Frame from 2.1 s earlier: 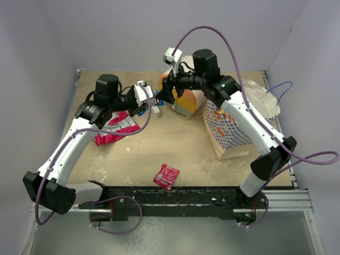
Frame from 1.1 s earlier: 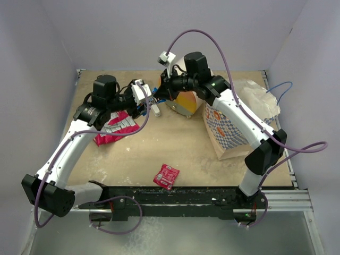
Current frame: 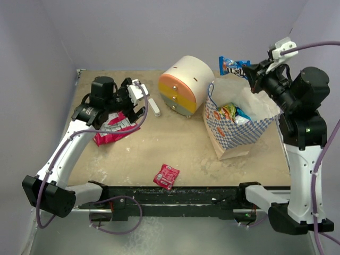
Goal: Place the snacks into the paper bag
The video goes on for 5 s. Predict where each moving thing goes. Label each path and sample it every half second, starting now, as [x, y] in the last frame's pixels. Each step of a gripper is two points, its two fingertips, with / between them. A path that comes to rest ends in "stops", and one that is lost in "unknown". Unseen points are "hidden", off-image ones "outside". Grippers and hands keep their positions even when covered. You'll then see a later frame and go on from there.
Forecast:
blue M&M's packet: [234, 67] [239, 101] [236, 114] [237, 116] [240, 114] stops
small red snack packet: [166, 176] [166, 176] [166, 176] [166, 176] [166, 176] [166, 177] [166, 178] [165, 177] [165, 167] [163, 146] [159, 121]
robot's left gripper: [137, 94]/[146, 112] [141, 101]/[149, 120] [142, 105]/[149, 123] [154, 121]/[157, 139] [170, 148]/[164, 166] [172, 167]/[162, 183] [171, 169]/[162, 183] [169, 170]/[163, 179] [166, 166]/[165, 169] [162, 148]/[162, 148] [157, 122]/[157, 123]
robot's right gripper: [244, 65]/[244, 65] [247, 96]/[247, 96] [239, 109]/[239, 109] [237, 112]/[243, 109] [241, 112]/[250, 108] [244, 113]/[254, 109] [244, 112]/[254, 108] [243, 112]/[253, 107] [241, 104]/[252, 98] [230, 92]/[239, 83] [195, 99]/[198, 85]

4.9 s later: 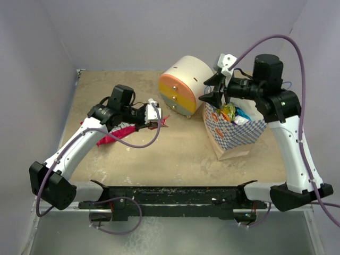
small red snack packet: [159, 122] [160, 121] [162, 125] [162, 124] [177, 107] [216, 79] [238, 86] [237, 102] [235, 115] stops
robot's left gripper: [158, 124]/[158, 125] [161, 123]/[160, 123] [162, 125]/[161, 126] [160, 122]/[160, 123] [152, 108]/[153, 126] [144, 101]/[150, 121] [143, 100]/[149, 120] [139, 99]/[147, 118] [116, 95]/[130, 111] [86, 107]/[103, 116] [87, 125]/[103, 131]
robot's right gripper: [198, 97]/[203, 84] [172, 116]/[172, 102] [170, 122]/[170, 113] [166, 120]/[166, 119] [179, 107]/[179, 107] [239, 73]/[239, 72] [244, 91]/[244, 91] [237, 103]/[242, 100] [232, 100]/[243, 92] [228, 102]/[239, 94] [226, 104]/[237, 96]

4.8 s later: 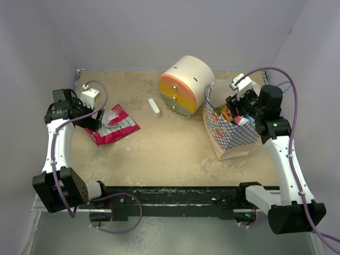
large red snack bag: [110, 126] [110, 126] [112, 126] [115, 124] [126, 121] [142, 117] [148, 108] [149, 107] [152, 110] [162, 98] [182, 79]
robot's left gripper: [84, 118]/[101, 125] [91, 131]/[104, 136] [95, 136]/[101, 139] [102, 134]/[103, 134] [115, 121]/[115, 121] [136, 111]/[136, 111] [149, 95]/[149, 95] [154, 92]/[154, 92] [152, 94]/[153, 95] [128, 81]/[138, 96] [121, 80]/[134, 97]
robot's right gripper: [226, 104]/[237, 95] [226, 105]/[237, 96] [226, 106]/[237, 97] [225, 106]/[236, 97] [221, 97]/[233, 85] [193, 92]/[199, 76] [166, 106]/[169, 88] [163, 108]/[165, 94] [164, 103]/[164, 103] [167, 101]/[167, 101] [200, 71]/[201, 71]

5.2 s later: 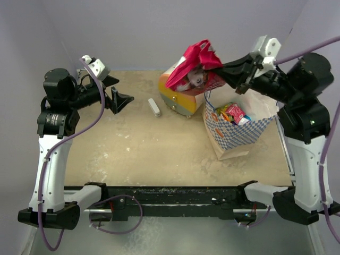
large red snack bag: [195, 69] [229, 78] [239, 95] [247, 96] [240, 101] [233, 107] [233, 109] [232, 110] [235, 111] stops
robot's left gripper: [120, 80]/[133, 96] [118, 80]/[133, 96] [117, 80]/[132, 96] [117, 81]/[132, 97] [117, 81]/[132, 98] [117, 82]/[131, 98] [117, 82]/[131, 98] [116, 82]/[131, 99] [116, 83]/[131, 100] [116, 85]/[131, 101] [105, 87]/[124, 98]
robot's right gripper: [212, 66]/[212, 66] [246, 73]/[246, 73] [254, 94]/[254, 94] [263, 95]/[263, 95] [260, 98]/[260, 98] [240, 105]/[243, 103] [229, 111]/[232, 109] [222, 114]/[225, 112] [232, 96]/[237, 93] [225, 104]/[228, 101] [222, 105]/[233, 98]

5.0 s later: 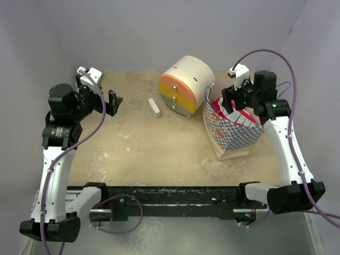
robot's left gripper: [102, 87]/[122, 97] [95, 92]/[116, 99] [96, 96]/[117, 106] [86, 99]/[109, 106] [83, 105]/[106, 111] [84, 106]/[107, 112] stops
robot's right gripper: [222, 104]/[236, 96] [227, 106]/[247, 99] [229, 105]/[250, 97] [244, 108]/[269, 101] [244, 109]/[270, 102] [246, 112]/[271, 105] [245, 113]/[270, 106] stops

